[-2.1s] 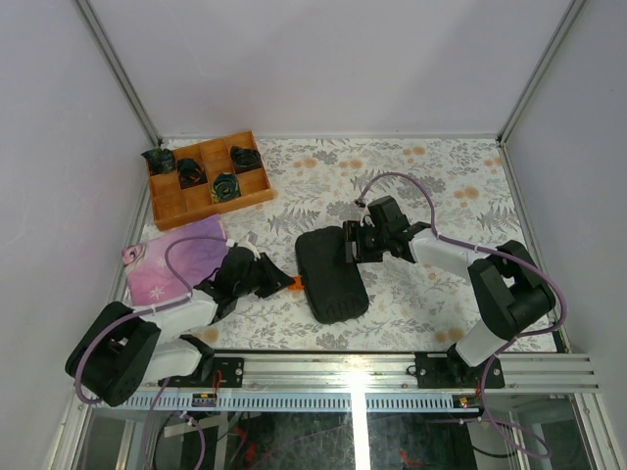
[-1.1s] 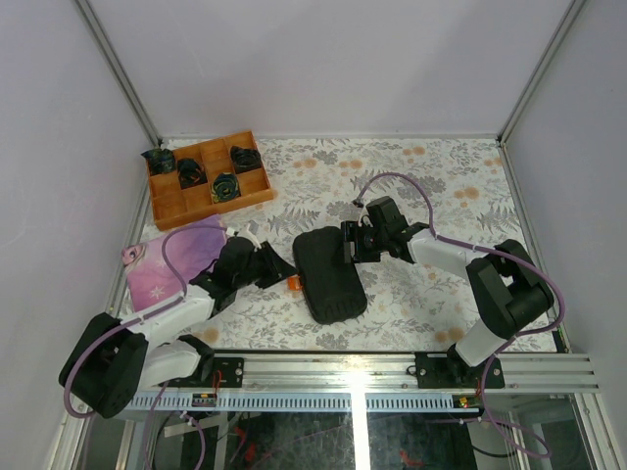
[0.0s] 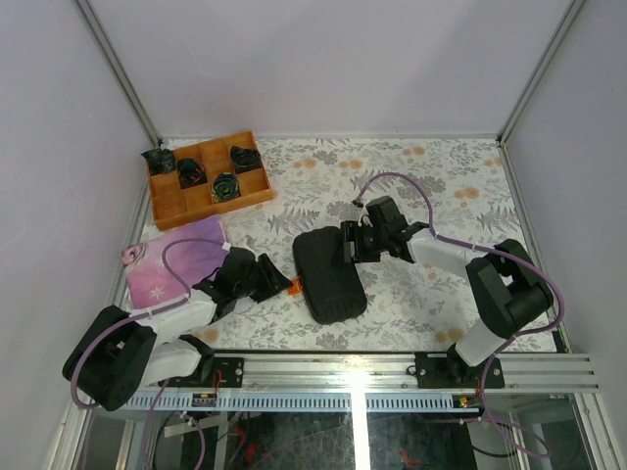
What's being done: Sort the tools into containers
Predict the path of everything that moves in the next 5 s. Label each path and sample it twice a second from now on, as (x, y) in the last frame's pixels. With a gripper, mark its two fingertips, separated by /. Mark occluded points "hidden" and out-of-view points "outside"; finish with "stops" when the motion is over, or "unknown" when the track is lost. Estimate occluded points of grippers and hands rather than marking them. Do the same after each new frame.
robot's left gripper: (282, 288)/(292, 282) (291, 289)/(296, 284) (291, 290)/(295, 286) (291, 287)/(294, 284) (295, 279)/(298, 276) (296, 278)/(299, 276) (294, 278)/(296, 277) (289, 279)/(291, 278) stops

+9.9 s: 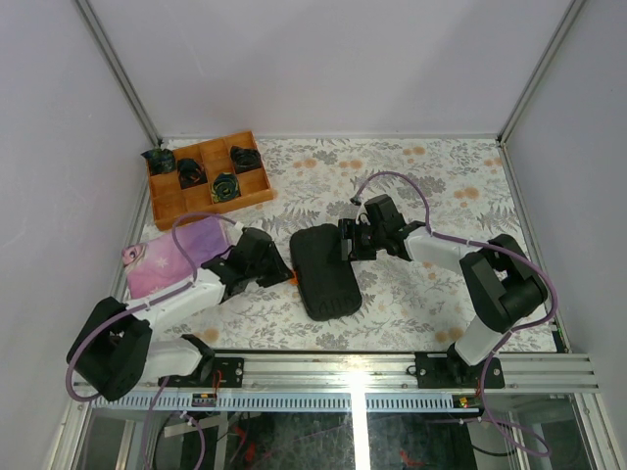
robot's left gripper: (289, 275)/(291, 274) (291, 273)/(296, 272) (293, 273)/(298, 272) (293, 274)/(299, 272) (292, 274)/(299, 272) (293, 274)/(298, 272) (293, 272)/(300, 269) (297, 266)/(305, 263) (291, 268)/(307, 261) (290, 277)/(309, 269) (290, 277)/(310, 269)

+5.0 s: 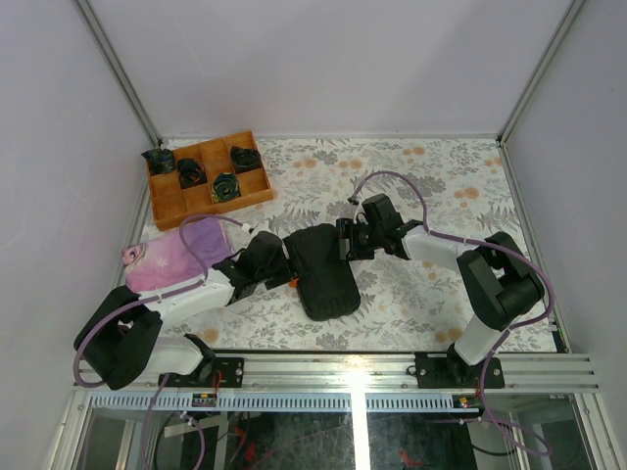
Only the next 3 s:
robot's left gripper: (290, 277)/(310, 269) (293, 278)/(312, 269) (298, 279)/(312, 268) (277, 256)/(301, 244) (238, 224)/(269, 215) (212, 238)/(242, 228) (212, 240)/(243, 229)
robot's right gripper: (328, 260)/(345, 260) (328, 260)/(346, 260) (329, 260)/(346, 260) (340, 256)/(361, 254) (380, 219)/(414, 215) (405, 240)/(440, 241) (406, 240)/(441, 241)

